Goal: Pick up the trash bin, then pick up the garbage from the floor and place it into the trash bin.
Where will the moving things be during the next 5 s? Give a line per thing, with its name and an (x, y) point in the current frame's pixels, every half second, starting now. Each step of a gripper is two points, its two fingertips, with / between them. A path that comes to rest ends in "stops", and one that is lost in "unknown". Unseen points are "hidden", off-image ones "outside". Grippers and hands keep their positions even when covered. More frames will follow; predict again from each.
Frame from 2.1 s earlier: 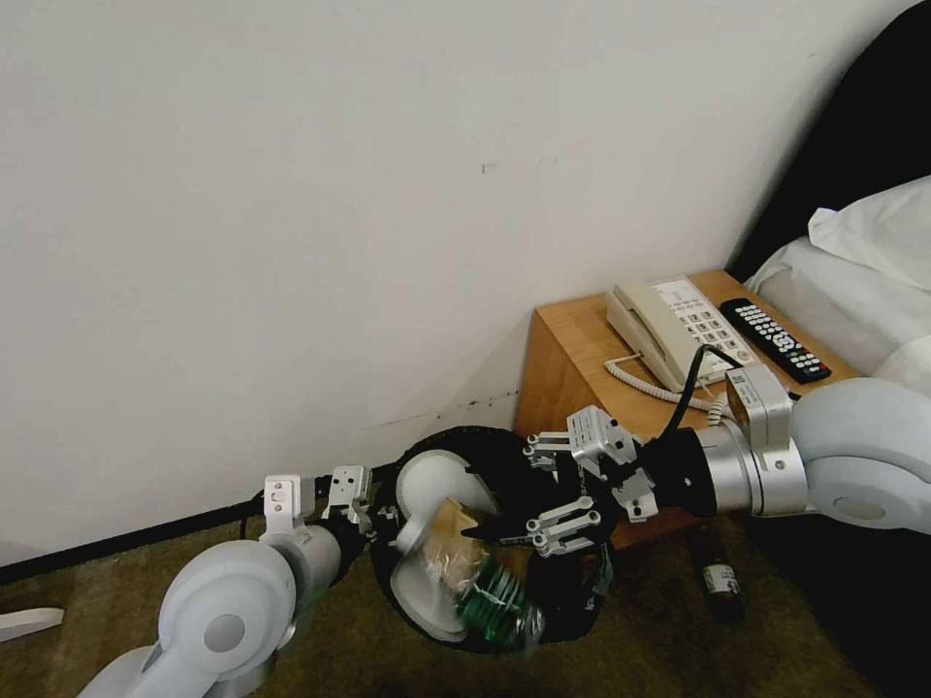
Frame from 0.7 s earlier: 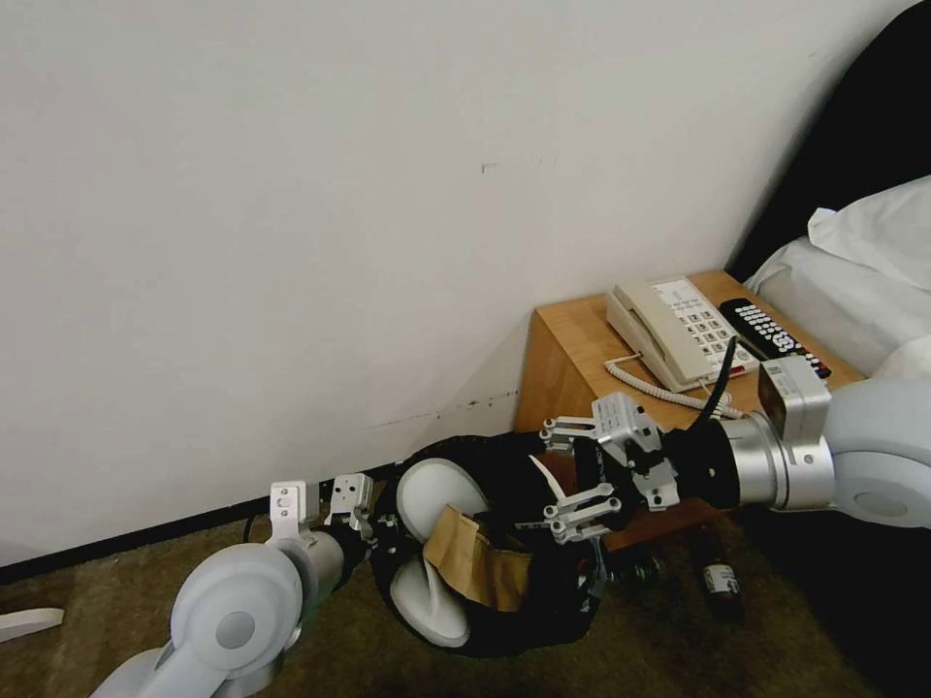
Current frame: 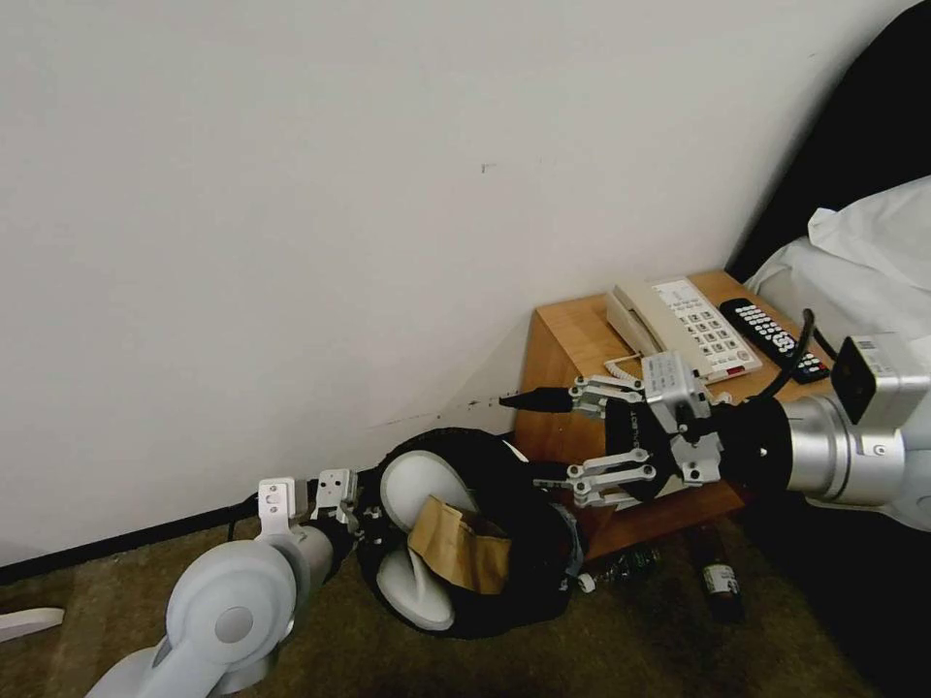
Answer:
trash bin with black liner: (467, 532) (442, 519) (441, 533) (441, 538) (436, 533) (430, 528) stops
robot's left gripper: (383, 507)/(383, 507) (362, 500)/(362, 500) (355, 520)/(355, 520) (359, 518)/(359, 518) (354, 512)/(354, 512) (345, 515)/(346, 515) stops
robot's right gripper: (516, 398)/(507, 464) (551, 366)/(529, 455) (589, 398)/(554, 474) (624, 446)/(586, 518) (650, 477)/(614, 544) (679, 502)/(644, 563) (723, 513)/(676, 556) (753, 539)/(698, 565) (766, 560)/(706, 577) (769, 551)/(708, 565) (760, 548)/(702, 565)

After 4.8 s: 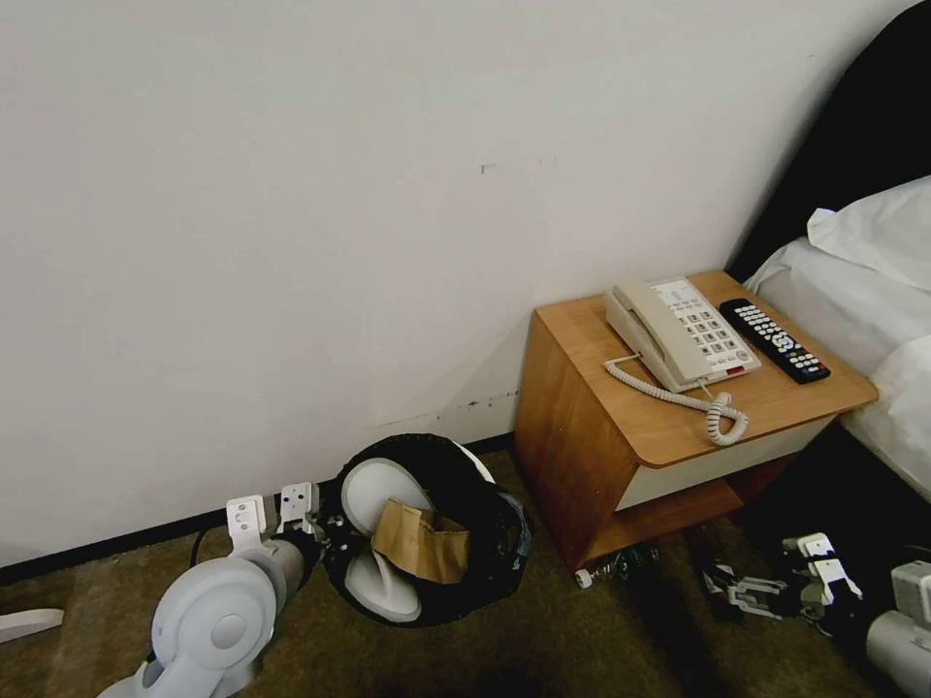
robot's right gripper: (761, 549)/(703, 566) (761, 548)/(704, 564) (785, 547)/(725, 562) (809, 558)/(746, 574) (820, 573)/(754, 580) (819, 588)/(754, 586) (803, 592)/(741, 587) (794, 590)/(733, 584) (776, 580)/(717, 578) (771, 573)/(713, 573) (762, 562)/(705, 559)

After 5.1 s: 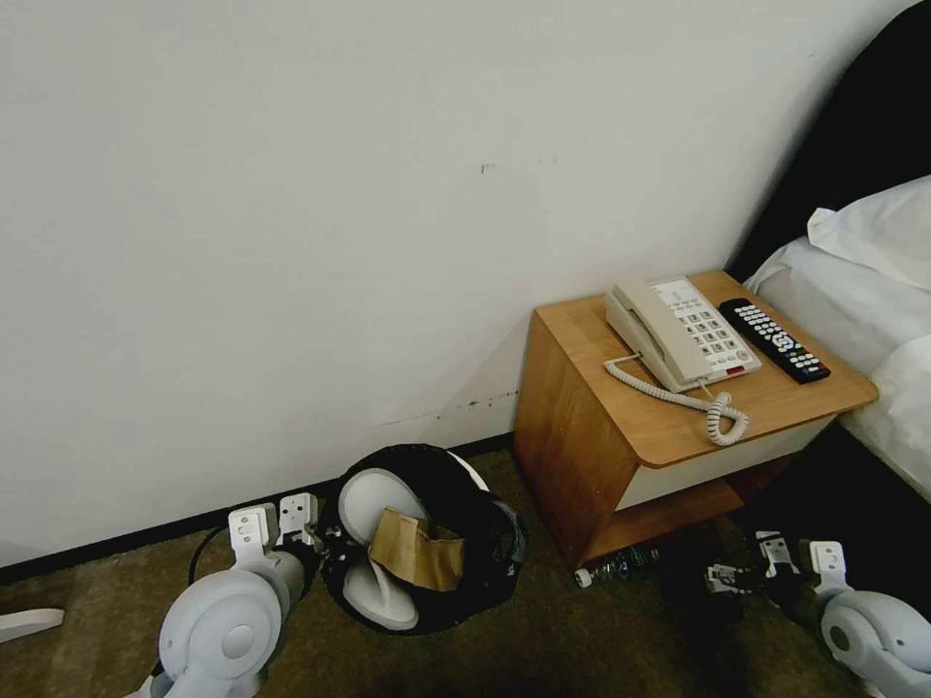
robot's right gripper: (755, 562)/(698, 561) (742, 560)/(687, 561) (719, 552)/(666, 556) (705, 548)/(654, 551) (673, 537)/(625, 541) (673, 545)/(624, 548) (673, 550)/(625, 553) (676, 554)/(628, 557) (675, 555)/(627, 558) (673, 551)/(626, 555) (669, 548)/(622, 550)

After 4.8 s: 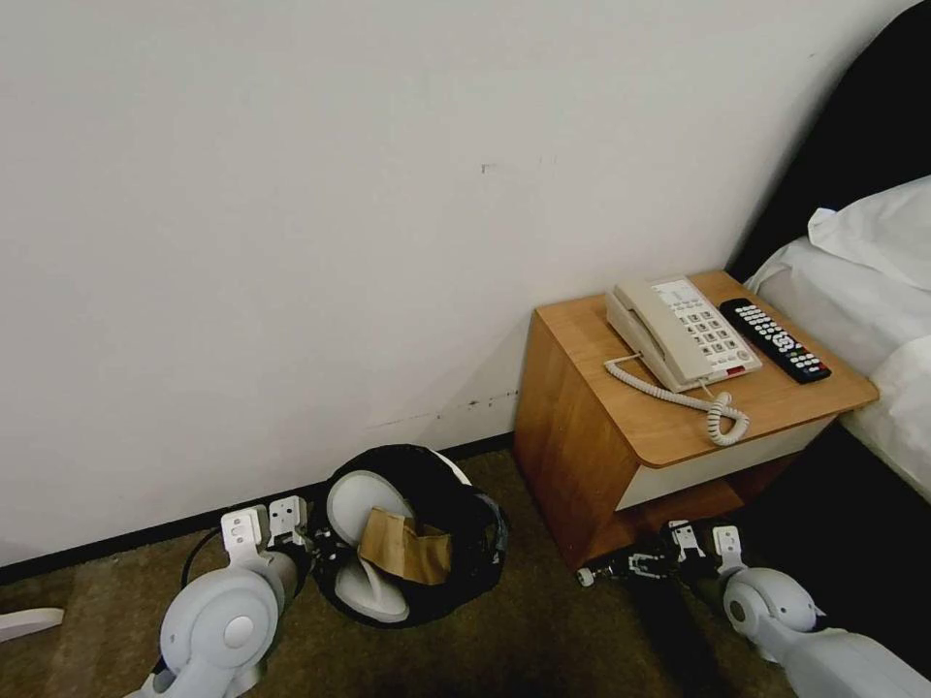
clear plastic bottle with green label: (621, 564) (622, 566) (623, 569) (625, 576) (622, 579) (619, 582) (626, 595) (632, 606) stops
robot's right gripper: (670, 547)/(623, 550) (668, 551)/(620, 552) (668, 552)/(621, 554) (664, 561)/(617, 565) (660, 564)/(613, 568) (653, 558)/(605, 559) (651, 559)/(609, 561) (637, 559)/(616, 560) (646, 558)/(619, 558) (637, 559)/(620, 559) (638, 563)/(622, 563)

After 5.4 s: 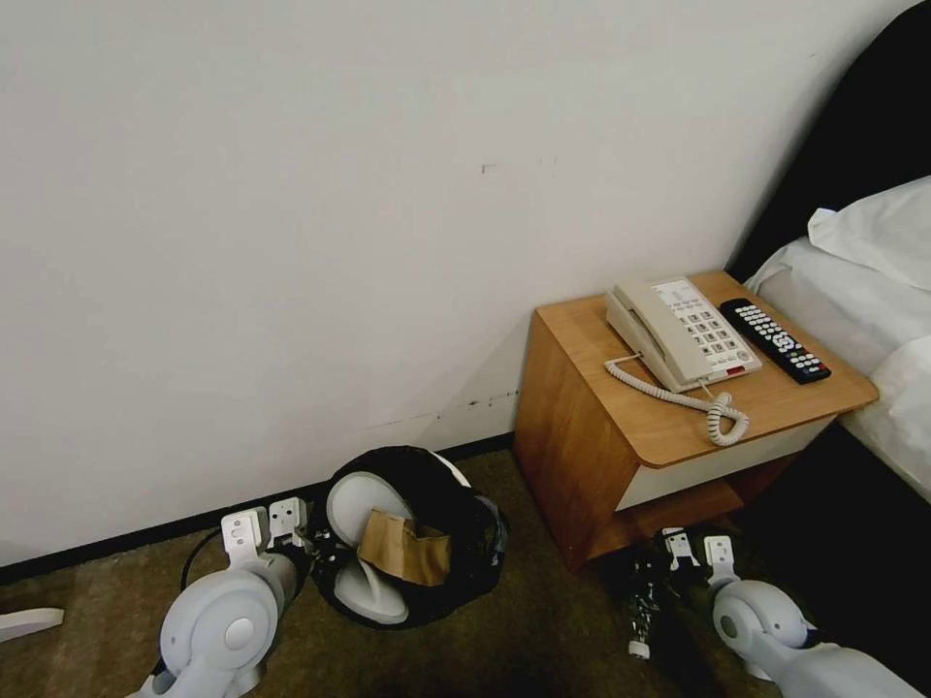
clear plastic bottle with green label: (644, 602) (661, 609) (690, 606) (720, 611) (745, 612) (762, 601) (768, 599) (762, 590) (762, 557) (740, 550) (739, 569)
robot's right gripper: (649, 553)/(632, 554) (664, 559)/(647, 560) (695, 553)/(677, 555) (723, 559)/(703, 561) (745, 558)/(724, 561) (762, 531)/(740, 536) (761, 527)/(739, 534) (761, 515)/(738, 522) (757, 479)/(734, 488) (726, 477)/(705, 489) (721, 488)/(700, 501)

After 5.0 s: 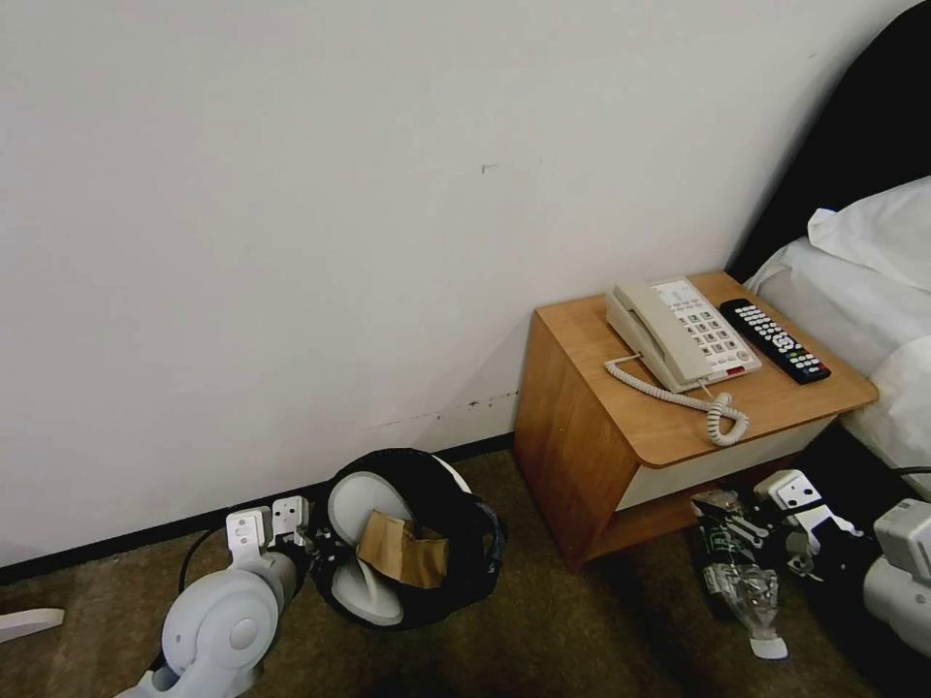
clear plastic bottle with green label: (739, 569) (750, 557) (760, 546) (771, 535) (762, 508) (754, 483) (726, 454) (698, 441) (661, 429) (633, 418) (606, 395)
robot's left gripper: (328, 530)/(329, 530) (328, 530)/(328, 530) (327, 529)/(328, 529) (328, 529)/(328, 529) (327, 529)/(328, 529) (328, 529)/(328, 529) (327, 529)/(327, 529) (329, 522)/(329, 522) (326, 517)/(326, 517) (323, 506)/(323, 506) (321, 496)/(321, 496)
robot's right gripper: (721, 488)/(700, 501) (722, 481)/(700, 495) (740, 470)/(718, 484) (754, 447)/(730, 461) (741, 422)/(718, 438) (730, 399)/(708, 417) (706, 369)/(684, 387) (675, 351)/(653, 368) (633, 346)/(614, 366) (605, 336)/(587, 356) (581, 317)/(564, 339)

